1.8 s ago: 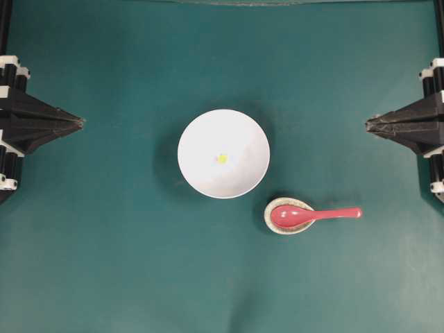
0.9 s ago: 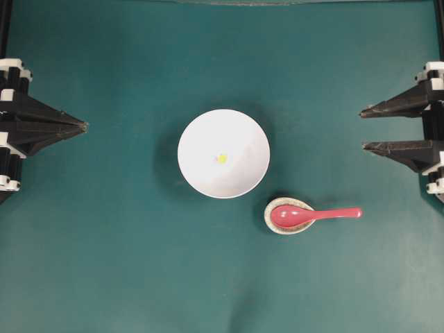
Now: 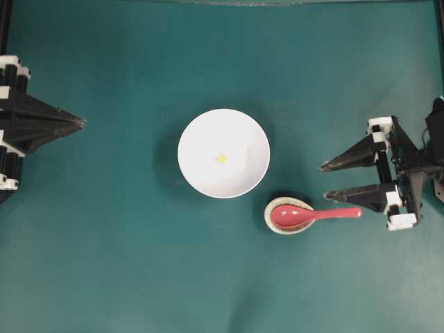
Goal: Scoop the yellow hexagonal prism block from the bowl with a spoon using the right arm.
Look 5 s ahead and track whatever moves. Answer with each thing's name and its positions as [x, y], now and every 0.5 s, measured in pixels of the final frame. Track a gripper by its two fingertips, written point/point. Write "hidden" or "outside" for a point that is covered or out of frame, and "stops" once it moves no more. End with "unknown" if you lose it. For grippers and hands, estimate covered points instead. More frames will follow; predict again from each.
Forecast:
red ceramic spoon: [314, 215] [314, 215] [314, 215] [314, 215] [314, 215] [316, 213] [318, 205] [309, 176] [291, 145] [270, 146] [266, 145]
robot's right gripper: [335, 205]/[326, 160] [335, 223]/[330, 181] [329, 227]/[326, 188] [328, 234]/[325, 195] [327, 233]/[325, 196] [327, 227]/[325, 203] [336, 217]/[333, 191] [325, 187]/[323, 161] [306, 151]/[307, 127] [278, 151]/[279, 128] [272, 142]/[275, 119]

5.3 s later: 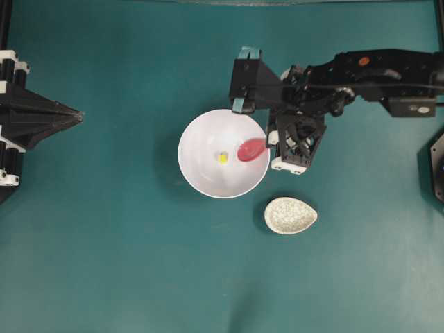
red ceramic spoon: [263, 145] [249, 150] [227, 148] [224, 144] [224, 142] [239, 144] [262, 147] [264, 152] [261, 150] [246, 147] [228, 144]
yellow hexagonal block: [222, 159] [217, 160] [196, 157] [189, 154] [195, 154] [214, 157] [222, 158] [223, 158] [223, 157] [213, 153] [200, 148]
robot's right gripper: [270, 150]/[273, 128] [254, 157]/[256, 134] [232, 155]/[235, 132] [229, 151]/[232, 128] [230, 150]/[234, 126] [243, 148]/[246, 124] [279, 156]/[287, 133] [274, 161]/[282, 139] [269, 163]/[277, 141] [252, 163]/[260, 141] [229, 154]/[237, 133]

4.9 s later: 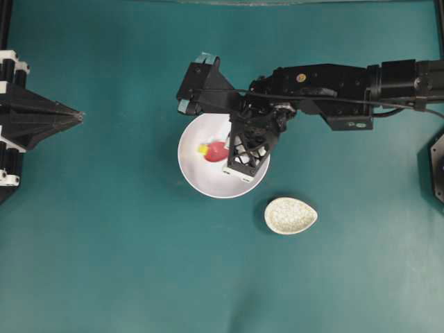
red ceramic spoon: [231, 144] [221, 143] [217, 142] [216, 142] [222, 142] [232, 135] [242, 127] [247, 122] [245, 120] stops
yellow hexagonal block: [203, 149] [191, 146] [187, 145] [185, 144] [194, 143] [205, 134] [215, 124] [218, 118] [216, 117] stops
robot's right gripper: [233, 156]/[241, 135] [225, 154]/[232, 132] [217, 150]/[225, 129] [216, 151]/[224, 130] [226, 151]/[233, 130] [237, 148]/[245, 126] [255, 135]/[261, 112] [260, 133]/[267, 109] [258, 131]/[264, 107] stops

